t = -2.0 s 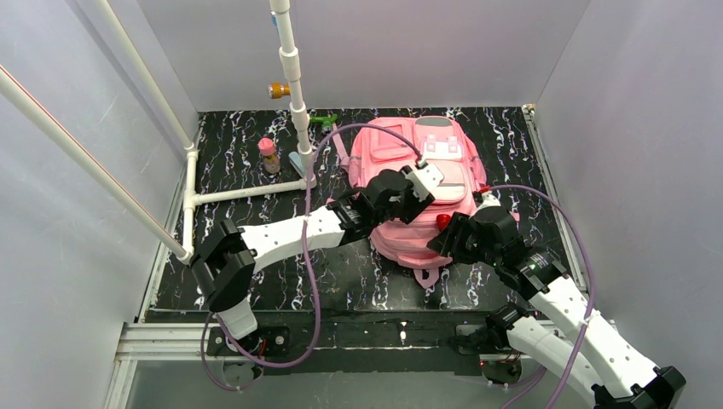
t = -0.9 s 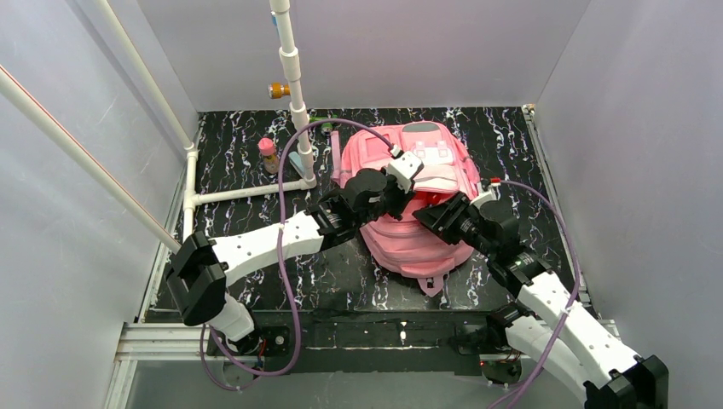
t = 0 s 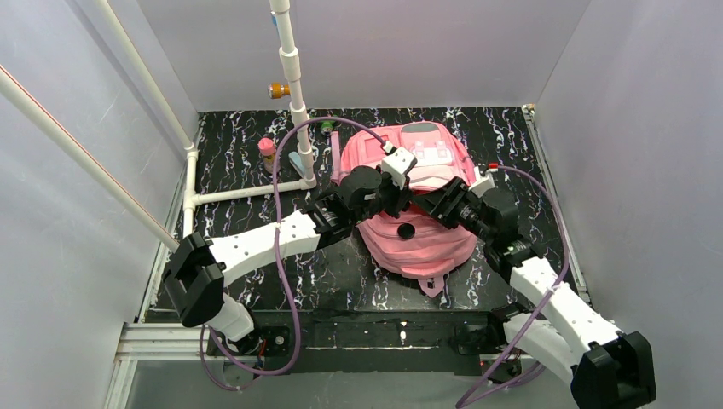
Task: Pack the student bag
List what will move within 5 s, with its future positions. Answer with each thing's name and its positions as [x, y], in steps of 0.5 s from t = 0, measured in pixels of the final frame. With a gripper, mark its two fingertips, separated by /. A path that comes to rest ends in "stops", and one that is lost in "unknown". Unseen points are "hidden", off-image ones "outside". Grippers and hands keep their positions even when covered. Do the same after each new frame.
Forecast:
red and black stamp: [407, 230] [407, 230] [407, 230] [406, 232] [405, 233] [408, 228] [411, 214] [411, 208] hidden hidden hidden
robot's left gripper: [412, 190]/[414, 191] [412, 189]/[414, 191] [413, 189]/[415, 191] [413, 190]/[416, 192] [414, 191]/[416, 193] [414, 191]/[416, 193] [414, 192]/[417, 193] [414, 190]/[416, 192] [391, 185]/[413, 204] [249, 186]/[285, 183] [243, 162]/[273, 149]
robot's right gripper: [412, 197]/[422, 205] [417, 213]/[434, 216] [404, 231]/[417, 233] [408, 227]/[416, 228] [409, 230]/[411, 230] [412, 224]/[412, 224] [419, 211]/[419, 211] [414, 205]/[428, 205] [450, 205]/[471, 207] [438, 205]/[465, 205] [449, 201]/[479, 201]

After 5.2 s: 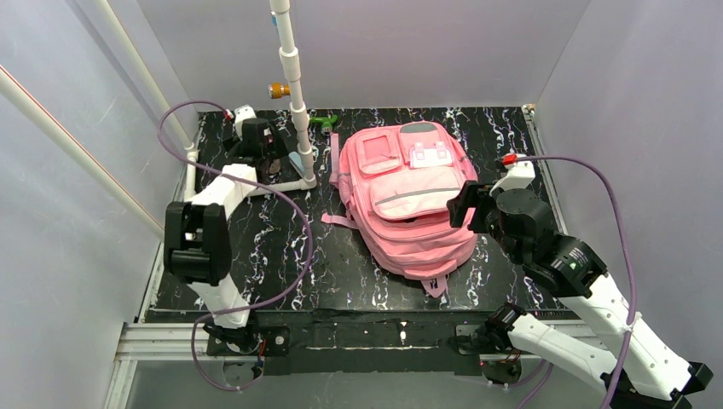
clear tube with pink cap: [269, 156] [289, 165] [309, 175] [340, 188] [386, 209] [400, 216] [447, 212] [439, 233] [430, 226] [425, 217] [428, 211]
robot's left gripper: [245, 160]/[275, 147] [256, 150]/[278, 144] [242, 144]/[256, 141] [357, 179]/[366, 185] [399, 192]/[401, 196] [415, 198]/[415, 202] [398, 178]/[416, 204] [401, 195]/[414, 224] [406, 197]/[409, 203] stops
robot's right gripper: [450, 201]/[480, 201] [450, 203]/[481, 203] [445, 205]/[476, 204] [405, 219]/[432, 210] [393, 227]/[410, 212] [398, 227]/[409, 219] [445, 241]/[462, 241] [430, 256]/[446, 257] [416, 242]/[429, 248] [409, 218]/[418, 228] [423, 204]/[429, 215]

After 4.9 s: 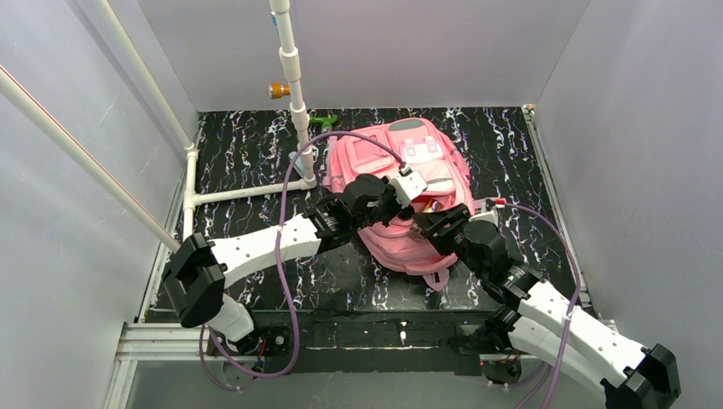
pink backpack: [402, 193] [402, 192] [406, 200] [410, 207] stops
red and black stamp: [407, 212] [408, 209] hidden hidden [415, 221] [420, 224] [428, 227] stops
clear tube with pink cap: [427, 214] [430, 203] [427, 205] [422, 208] [412, 211] hidden hidden hidden hidden hidden hidden
robot's left gripper: [404, 198]/[406, 201] [406, 195]/[408, 197] [414, 201]/[416, 203] [411, 196]/[413, 198] [412, 199]/[414, 200] [414, 204]/[417, 206] [397, 197]/[418, 215] [263, 183]/[295, 174] [267, 176]/[286, 155] [285, 171]/[303, 151] [291, 167]/[297, 161]
robot's right gripper: [417, 213]/[424, 224] [421, 201]/[429, 213] [424, 187]/[438, 204] [432, 193]/[447, 205] [427, 194]/[431, 196] [447, 199]/[457, 203] [457, 203]/[476, 208] [463, 204]/[486, 209] [471, 210]/[493, 215] stops

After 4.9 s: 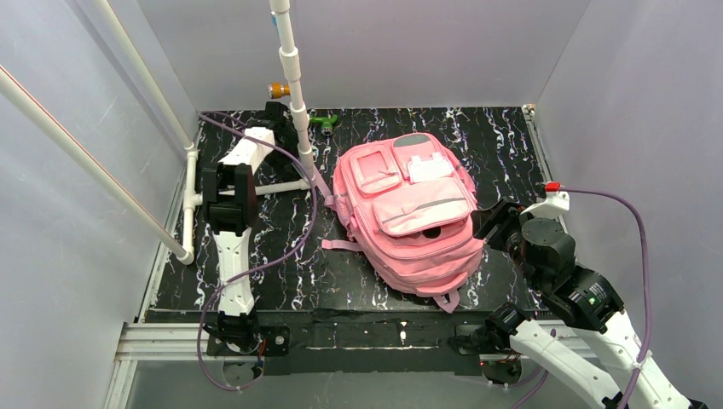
light blue stapler: [299, 166] [305, 170] [340, 181] [374, 192] [397, 203] [406, 214] [426, 222] [465, 241] [438, 242] [442, 230] [443, 220]
robot's left gripper: [291, 173]/[305, 157] [280, 165]/[287, 159] [237, 163]/[245, 155] [355, 174]/[361, 172] [407, 194]/[407, 195] [417, 208]/[416, 210] [424, 198]/[421, 202] [397, 193]/[415, 203] [408, 208]/[422, 234] [411, 214]/[415, 221] [412, 217]/[413, 219]
robot's right gripper: [474, 211]/[496, 217] [473, 211]/[495, 218] [462, 211]/[487, 218] [412, 215]/[440, 212] [397, 221]/[410, 213] [404, 221]/[410, 216] [419, 225]/[424, 224] [465, 247]/[473, 251] [442, 247]/[447, 253] [434, 235]/[438, 242] [438, 225]/[442, 232]

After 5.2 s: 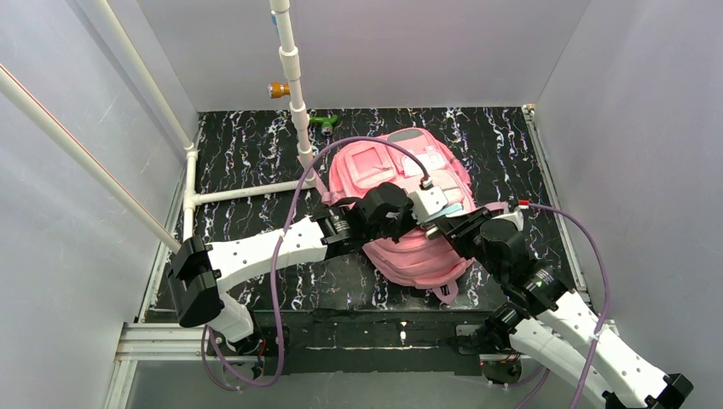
pink backpack: [404, 206] [404, 206] [404, 207] [405, 208] [406, 210] [407, 210] [407, 210] [408, 216] [412, 227] stops
light blue stapler: [443, 218] [443, 217] [438, 219] [435, 220] hidden hidden hidden hidden [461, 241] [458, 245] [455, 244]
robot's left gripper: [414, 217]/[416, 219] [417, 218]/[418, 221] [417, 217]/[419, 220] [414, 221]/[421, 232] [358, 215]/[375, 233] [370, 230]/[380, 243] [381, 240]/[383, 242] [400, 256]/[401, 258] [428, 273]/[430, 274] [414, 269]/[416, 270] [411, 259]/[413, 260]
robot's right gripper: [438, 219]/[443, 226] [433, 204]/[438, 211] [434, 206]/[453, 221] [453, 214]/[479, 225] [426, 206]/[456, 210] [444, 193]/[469, 201] [439, 196]/[462, 202] [441, 202]/[460, 209] [445, 203]/[468, 211] [456, 204]/[484, 215] [463, 237]/[482, 244]

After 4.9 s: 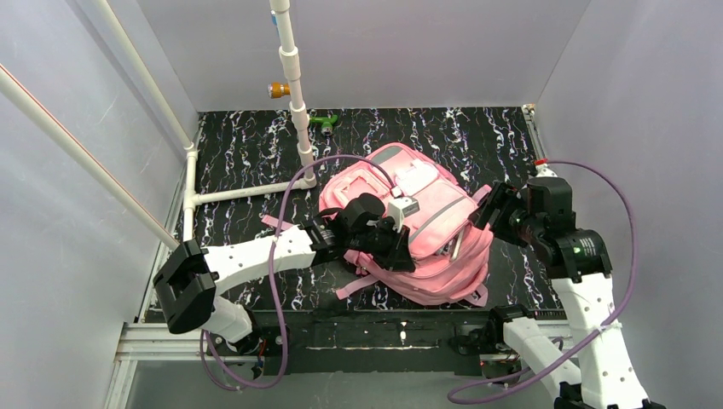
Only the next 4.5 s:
robot's left gripper: [413, 265]/[414, 266] [411, 259]/[413, 260] [411, 260]/[413, 261] [413, 259]/[414, 260] [411, 258]/[417, 261] [386, 246]/[398, 250] [381, 241]/[397, 234] [383, 245]/[395, 233] [389, 246]/[398, 232] [400, 242]/[403, 239]
robot's right gripper: [471, 216]/[496, 227] [448, 248]/[460, 253] [448, 238]/[448, 238] [444, 221]/[452, 226] [449, 246]/[461, 249] [439, 247]/[453, 250] [401, 267]/[421, 262] [398, 262]/[417, 257] [414, 256]/[416, 255] [418, 257]/[418, 257]

